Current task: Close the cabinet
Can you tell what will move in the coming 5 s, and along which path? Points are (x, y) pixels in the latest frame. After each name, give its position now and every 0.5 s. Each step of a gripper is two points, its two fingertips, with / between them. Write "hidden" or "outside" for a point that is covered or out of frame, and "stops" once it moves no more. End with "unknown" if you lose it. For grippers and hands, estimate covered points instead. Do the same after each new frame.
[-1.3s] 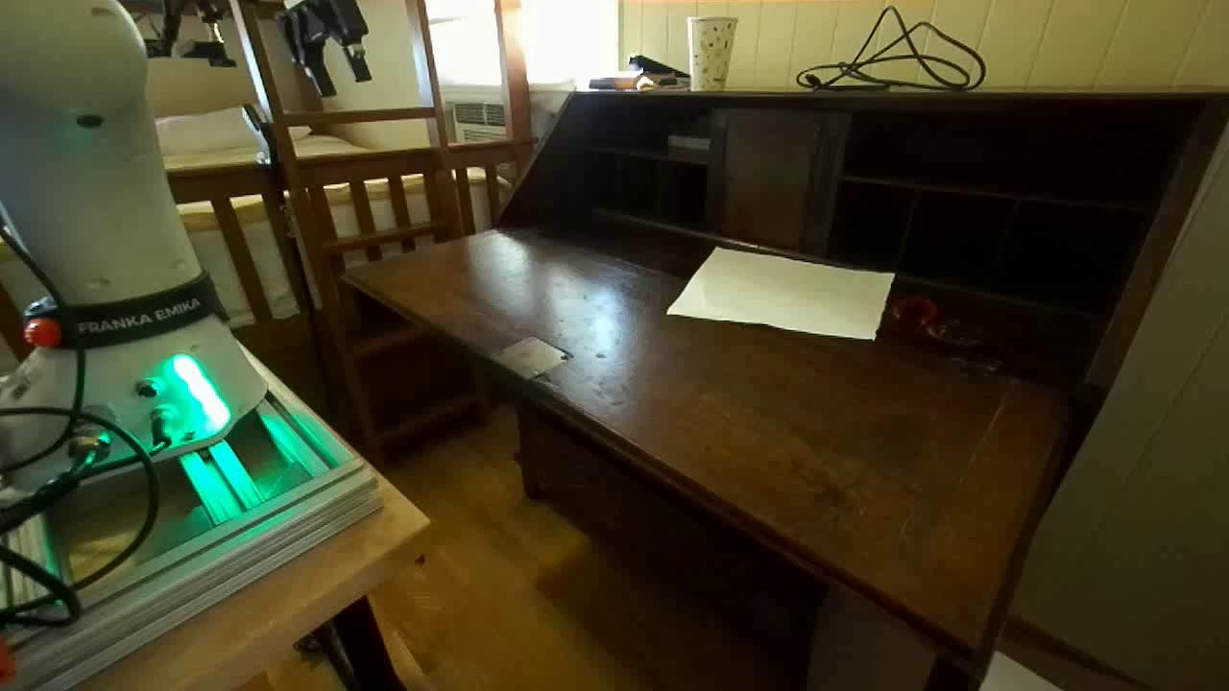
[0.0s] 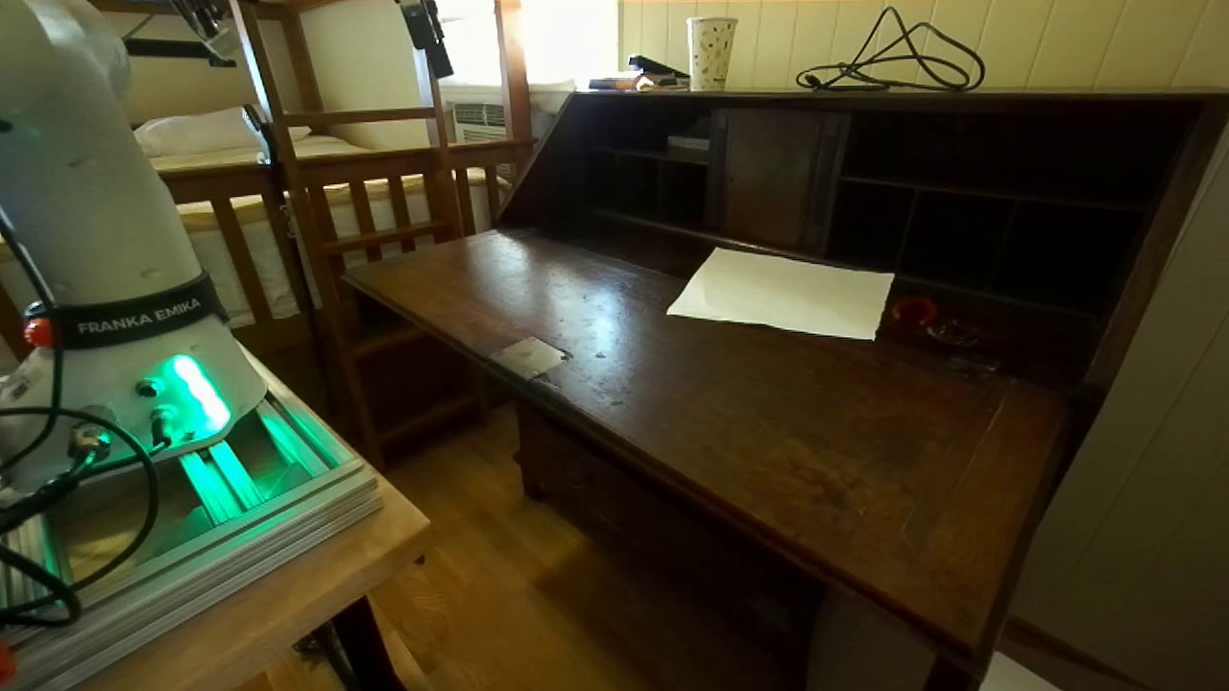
gripper: (430, 42)/(448, 72) (425, 41)/(459, 72) (445, 73)/(501, 97) (509, 116)/(583, 122) (535, 163)/(628, 161) (533, 199)/(630, 183) (532, 260)/(638, 219) (553, 348)/(670, 291) (536, 389)/(653, 337) (491, 420)/(607, 355) (500, 429)/(592, 344)

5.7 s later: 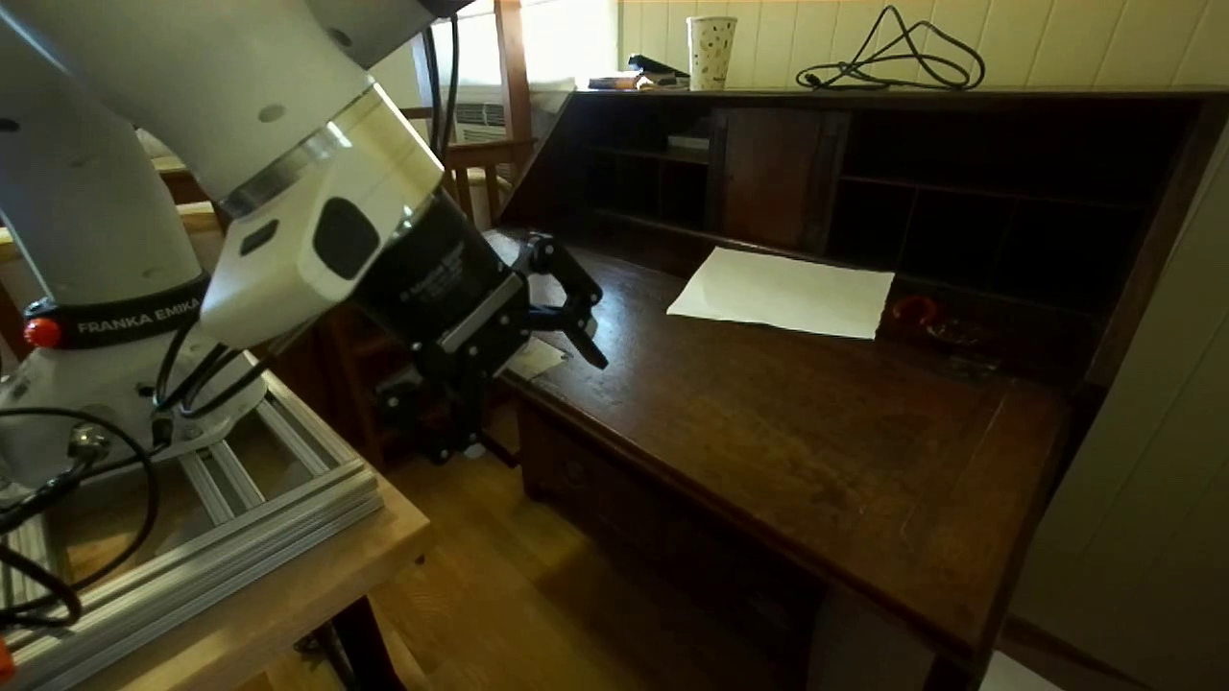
gripper: (508, 454)/(590, 367) (505, 428)/(568, 341) (517, 442)/(576, 357) (560, 500)/(620, 422) (575, 508)/(630, 429) (572, 512)/(628, 431) (541, 538)/(596, 444) (556, 493)/(595, 403) (564, 499)/(602, 420) (578, 488)/(612, 411) (572, 426)/(591, 342)

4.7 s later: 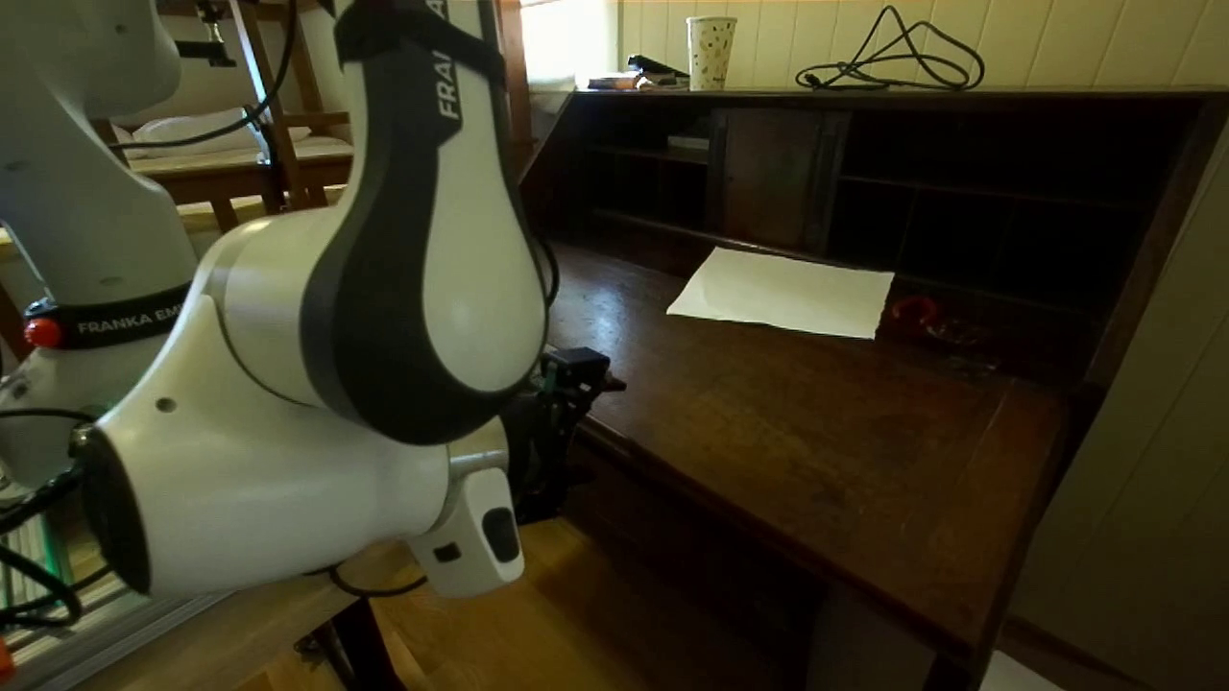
dark wooden drop-front cabinet lid: (730, 393) (730, 393) (730, 393) (730, 393) (730, 393) (730, 393) (731, 388) (733, 378) (739, 348) (759, 300) (789, 264)
gripper: (580, 466)/(608, 387) (569, 387)/(581, 296) (561, 431)/(583, 338) (566, 453)/(593, 362) (576, 445)/(602, 358) (585, 455)/(610, 375) (599, 427)/(621, 352) (597, 412)/(619, 335) (599, 345)/(617, 261) (614, 273)/(627, 179) (643, 201)/(652, 98)

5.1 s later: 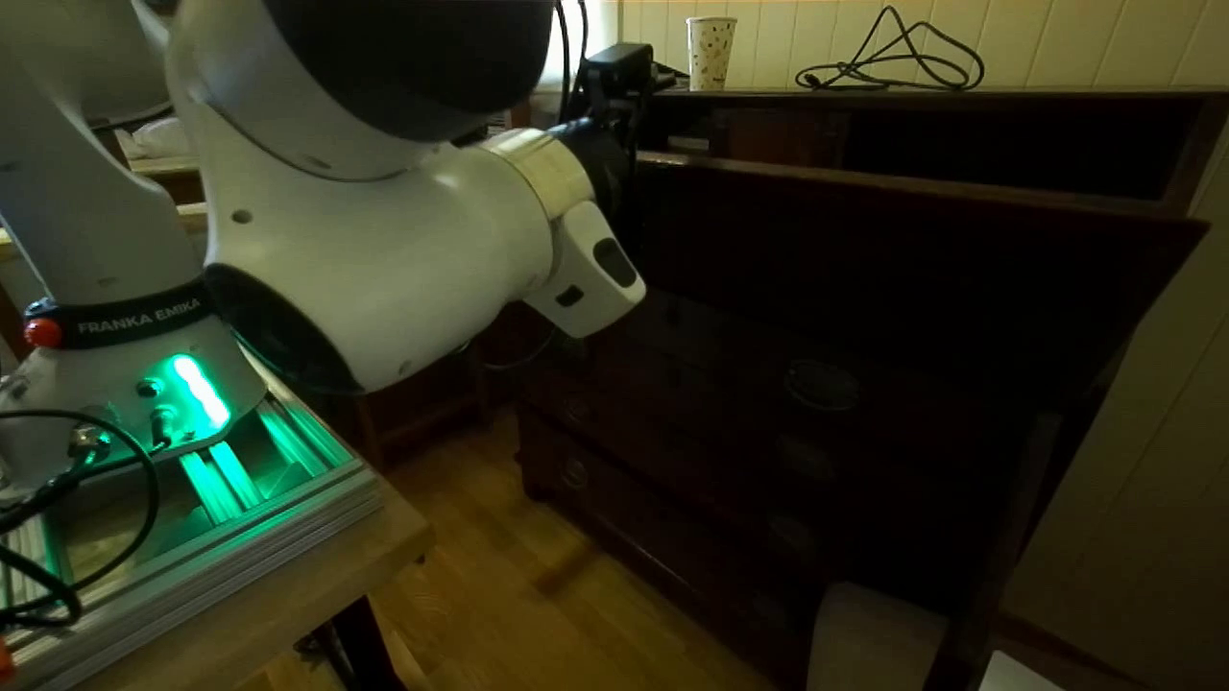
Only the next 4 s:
dark wooden drop-front cabinet lid: (797, 255) (795, 259) (780, 274) (800, 229) (810, 182) (820, 172) (836, 184) (852, 203) (855, 207)
gripper: (649, 193)/(656, 91) (649, 194)/(657, 92) (626, 243)/(631, 152) (657, 172)/(648, 78) (702, 68)/outside (719, 18)/outside (748, 39)/outside (756, 53)/outside (737, 104)/(728, 25)

